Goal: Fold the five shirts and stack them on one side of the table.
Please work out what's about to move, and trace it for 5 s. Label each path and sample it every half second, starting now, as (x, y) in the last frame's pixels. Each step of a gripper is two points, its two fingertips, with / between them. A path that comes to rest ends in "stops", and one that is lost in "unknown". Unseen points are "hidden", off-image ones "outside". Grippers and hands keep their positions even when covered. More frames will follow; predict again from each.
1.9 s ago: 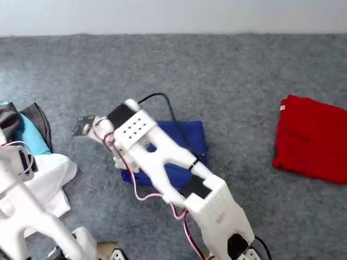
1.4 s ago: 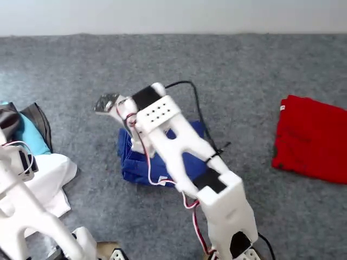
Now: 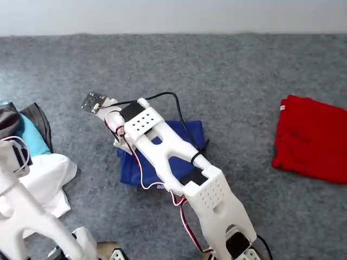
blue folded shirt: (162, 154) (162, 154) (162, 154) (162, 154) (162, 154) (163, 154) (163, 154) (169, 155) (183, 150) (192, 137) (192, 136)
left gripper: (22, 170)/(17, 171) (22, 170)/(17, 171) (22, 170)/(17, 171) (22, 170)/(17, 171) (22, 170)/(17, 171) (22, 170)/(17, 171) (22, 170)/(17, 171) (23, 169)/(19, 170) (29, 167)/(24, 168) (34, 166)/(29, 167) (34, 167)/(30, 168)
right gripper: (136, 154)/(139, 150) (129, 146)/(133, 142) (137, 138)/(141, 133) (167, 145)/(175, 138) (186, 168)/(209, 157) (183, 174)/(219, 165) (185, 172)/(208, 167) (199, 170)/(204, 167) (219, 155)/(223, 150) (231, 125)/(234, 120) (224, 125)/(231, 120)

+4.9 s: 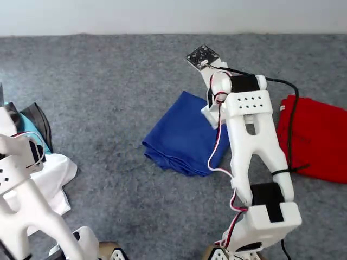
blue folded shirt: (192, 136) (192, 136) (192, 136) (192, 136) (192, 136) (192, 136) (197, 137) (234, 130) (273, 125) (300, 126) (315, 130)
right gripper: (225, 123)/(231, 119) (219, 130)/(230, 125) (213, 136)/(229, 132) (207, 140)/(229, 138) (197, 139)/(233, 147) (198, 140)/(224, 147) (209, 140)/(221, 144) (248, 126)/(253, 127) (284, 120)/(289, 120) (313, 124)/(318, 124) (334, 127)/(340, 127)

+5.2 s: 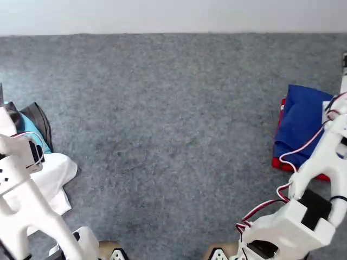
white printed T-shirt: (30, 192) (30, 192) (30, 192) (30, 192) (30, 192) (30, 192) (30, 192) (32, 187) (43, 160) (116, 128) (142, 140)
left gripper: (34, 167)/(30, 168) (35, 168)/(31, 169) (35, 169)/(31, 170) (42, 172)/(31, 172) (59, 181)/(30, 179) (60, 182)/(32, 179) (50, 178)/(35, 177) (45, 163)/(41, 162) (61, 104)/(55, 103) (132, 59)/(126, 57) (165, 91)/(147, 79)
right gripper: (340, 127)/(346, 127) (315, 138)/(321, 138) (301, 145)/(307, 145) (303, 147)/(309, 147) (302, 152)/(307, 152) (298, 157)/(303, 157) (292, 162)/(298, 161) (287, 165)/(293, 165) (287, 165)/(293, 165) (283, 172)/(289, 171) (279, 179)/(285, 178)

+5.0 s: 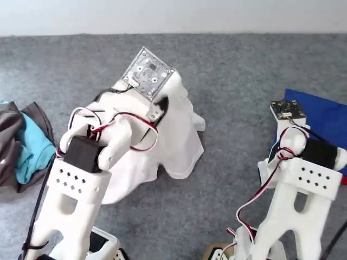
white printed T-shirt: (142, 140) (151, 148) (145, 151) (144, 148) (144, 147) (143, 147) (141, 147) stops
left gripper: (165, 91)/(147, 79) (118, 123)/(89, 116) (69, 140)/(47, 140) (38, 153)/(30, 154) (34, 154)/(29, 155) stops
right gripper: (279, 179)/(285, 178) (248, 179)/(260, 173) (210, 146)/(223, 137) (185, 112)/(192, 107) (186, 109)/(195, 103) (178, 116)/(189, 107) (162, 126)/(173, 115) (145, 135)/(157, 122) (161, 143)/(177, 128) (177, 150)/(196, 133) (181, 153)/(193, 143)

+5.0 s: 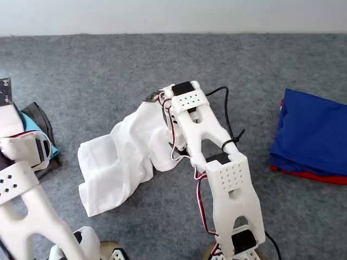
white printed T-shirt: (138, 148) (140, 147) (156, 149) (171, 151) (182, 152) (178, 147) (174, 143) (172, 141) (171, 141) (172, 141) (174, 137)
left gripper: (34, 154)/(29, 155) (34, 154)/(29, 155) (76, 152)/(66, 152) (105, 164)/(89, 158) (127, 172)/(107, 160) (124, 158)/(105, 148) (121, 145)/(104, 135) (129, 168)/(111, 156) (140, 205)/(122, 191) (135, 200)/(121, 190) (117, 178)/(113, 175)
right gripper: (181, 153)/(193, 143) (191, 144)/(196, 140) (250, 144)/(255, 140) (272, 156)/(277, 152) (288, 165)/(293, 162) (280, 166)/(285, 162) (271, 167)/(276, 163) (267, 167)/(272, 164) (267, 168)/(272, 164) (267, 168)/(272, 164) (274, 157)/(279, 153)

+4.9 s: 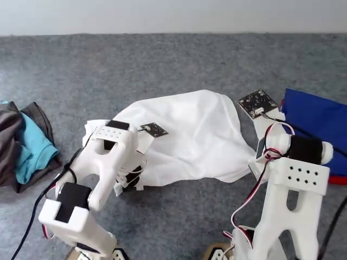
white printed T-shirt: (172, 141) (180, 122) (182, 102) (188, 111) (194, 135) (195, 146) (188, 135) (181, 125) (180, 126) (182, 143) (183, 155)
left gripper: (125, 190)/(120, 187) (88, 130)/(83, 127) (46, 72)/(41, 70) (26, 63)/(17, 54) (29, 91)/(20, 80) (44, 104)/(36, 95) (69, 86)/(62, 80) (94, 68)/(88, 64) (97, 77)/(92, 74) (99, 110)/(95, 107) (102, 144)/(97, 141)
right gripper: (268, 168)/(273, 164) (297, 112)/(303, 108) (327, 49)/(334, 45) outside outside outside outside (250, 23)/(257, 16) (250, 36)/(255, 29) (252, 82)/(257, 77) (252, 136)/(257, 132)

